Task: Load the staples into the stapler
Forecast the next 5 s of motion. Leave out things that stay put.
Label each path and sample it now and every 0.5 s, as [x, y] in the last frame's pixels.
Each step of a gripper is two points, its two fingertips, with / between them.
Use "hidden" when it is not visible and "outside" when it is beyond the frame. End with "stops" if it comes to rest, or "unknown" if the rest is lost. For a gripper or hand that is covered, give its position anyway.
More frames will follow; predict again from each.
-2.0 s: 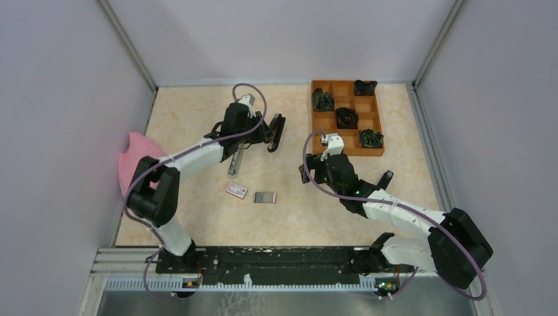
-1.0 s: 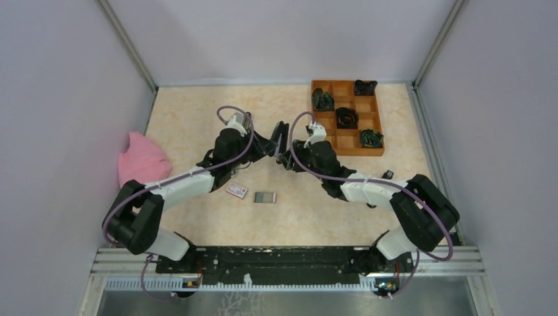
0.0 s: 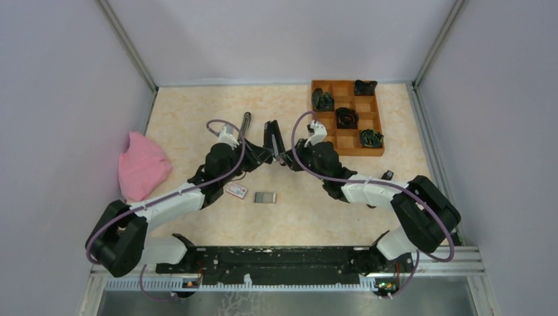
black stapler: [274, 141] [272, 146] [269, 151] [270, 155] [273, 155] [278, 150] [283, 145] [284, 143] [284, 145] [280, 149] [274, 149]
robot's left gripper: [268, 152]/[272, 149] [250, 142]/[253, 139] [238, 120]/[241, 117] [249, 129]/[252, 126] [238, 125]/[243, 119] [235, 126]/[242, 118] [265, 143]/[274, 136] [278, 151]/[285, 144] [282, 148]/[285, 144] [280, 148]/[283, 146] [267, 142]/[271, 141]
robot's right gripper: [283, 153]/[284, 153] [292, 156]/[293, 156] [298, 169]/[298, 169] [297, 175]/[298, 175] [297, 170]/[297, 170] [299, 167]/[299, 167] [297, 164]/[298, 164] [298, 163]/[298, 163] [296, 165]/[297, 165] [293, 167]/[296, 167] [286, 165]/[301, 163]

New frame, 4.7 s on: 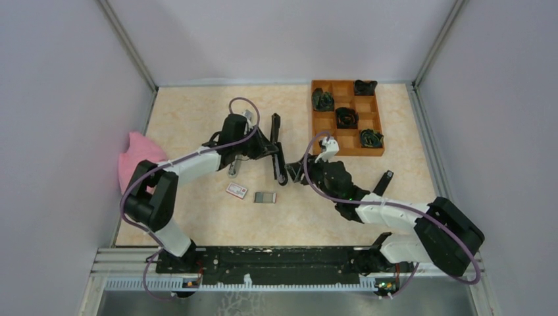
black stapler: [278, 150] [271, 149] [265, 148] [259, 147] stops
black stapler: [380, 189] [380, 189] [380, 189] [380, 189] [380, 189] [379, 188] [372, 188] [344, 181] [319, 170] [305, 164] [302, 161]
robot's left gripper: [274, 150]/[277, 148] [264, 142]/[268, 141] [257, 146]/[261, 146] [253, 144]/[264, 144] [233, 138]/[255, 135] [219, 154]/[238, 148] [236, 174]/[248, 166] [259, 179]/[270, 176] [283, 185]/[293, 186] [292, 185]/[300, 185] [296, 181]/[299, 181]
robot's right gripper: [286, 164]/[296, 163] [290, 163]/[308, 162] [319, 166]/[341, 168] [343, 167]/[368, 174] [369, 170]/[393, 183] [372, 184]/[388, 194] [372, 188]/[377, 192] [346, 182]/[351, 185] [322, 172]/[326, 174] [309, 168]/[313, 171] [305, 167]/[309, 169]

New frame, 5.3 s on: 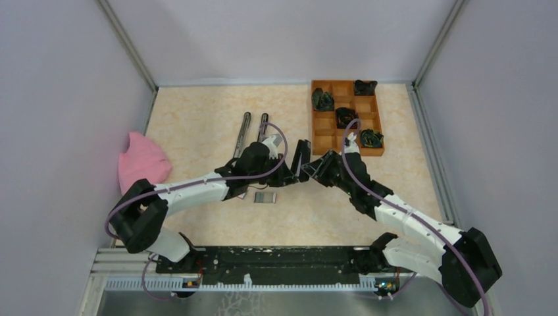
black stapler: [301, 161] [297, 164] [292, 163] [288, 160] [285, 157] [294, 151] [302, 154] [300, 156] [289, 158] stops
robot's left gripper: [296, 179]/[297, 179] [292, 182]/[293, 182] [288, 182]/[289, 182] [288, 181]/[289, 181] [276, 178]/[277, 178] [275, 181]/[276, 181] [280, 193]/[280, 194] [281, 197]/[282, 197] [279, 190]/[280, 190] stops
robot's right gripper: [303, 167]/[307, 169] [295, 169]/[303, 173] [291, 176]/[299, 178] [289, 174]/[294, 175] [297, 160]/[302, 162] [319, 129]/[324, 132] [318, 123]/[323, 126] [316, 119]/[330, 126] [302, 132]/[317, 138] [286, 155]/[299, 160] [284, 160]/[289, 162]

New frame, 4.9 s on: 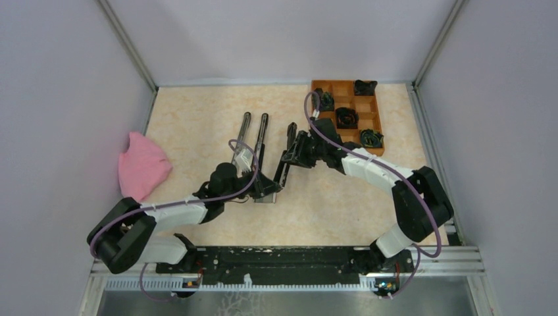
black stapler: [259, 147] [259, 147] [259, 147] [259, 147] [259, 147] [259, 147] [264, 146] [266, 146] [266, 146] [266, 146] [274, 147]
black stapler: [287, 157] [288, 157] [296, 158] [300, 153] stops
silver stapler: [239, 144] [239, 144] [239, 144] [239, 144] [239, 144] [242, 144] [254, 149] [256, 152] stops
robot's left gripper: [282, 187]/[282, 187] [281, 187]/[283, 186] [262, 169]/[274, 167] [231, 156]/[248, 148] [227, 155]/[243, 146] [236, 158]/[247, 153] [256, 166]/[266, 162] [259, 167]/[268, 163] [250, 171]/[264, 165] [242, 178]/[258, 171] [241, 184]/[256, 178]
robot's right gripper: [283, 159]/[289, 162] [284, 158]/[288, 160] [296, 160]/[300, 160] [300, 156]/[304, 156] [297, 156]/[311, 154] [300, 160]/[314, 158] [299, 163]/[313, 161] [298, 165]/[313, 164] [286, 167]/[300, 162] [273, 162]/[285, 156] [282, 165]/[285, 163]

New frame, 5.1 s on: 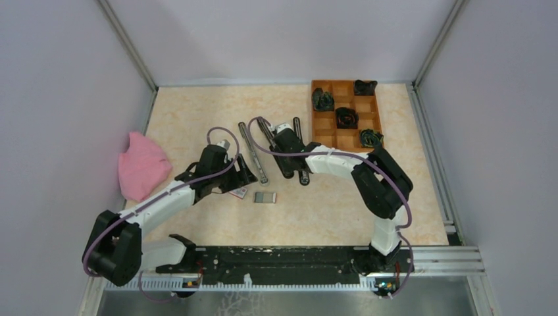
robot's left gripper: [241, 185]/[257, 179] [249, 193]/[263, 188] [257, 197]/[268, 193] [257, 204]/[267, 199] [252, 202]/[263, 197] [251, 203]/[262, 198] [251, 203]/[262, 198] [252, 203]/[262, 198] [250, 204]/[260, 199] stops
robot's right gripper: [285, 167]/[288, 165] [284, 173]/[295, 169] [283, 175]/[295, 172] [275, 183]/[285, 180] [271, 197]/[279, 194] [271, 199]/[279, 196] [273, 198]/[277, 196] [275, 196]/[276, 196] [272, 197]/[276, 196] [267, 194]/[270, 192] [268, 197]/[271, 195]

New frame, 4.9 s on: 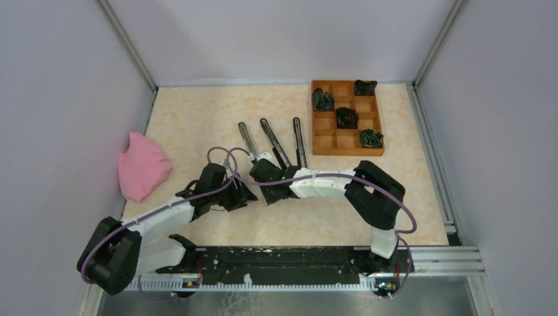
robot's left gripper: [247, 203]/[257, 198] [247, 203]/[257, 198] [247, 203]/[256, 198] [245, 202]/[256, 196] [239, 200]/[253, 192] [227, 192]/[245, 183] [219, 190]/[238, 181] stops
robot's right gripper: [268, 197]/[271, 195] [267, 197]/[270, 196] [267, 198]/[270, 196] [267, 194]/[269, 193] [279, 182]/[281, 181] [303, 164]/[306, 163] [302, 157]/[304, 157] [302, 159]/[304, 158] [303, 160]/[305, 160] stops

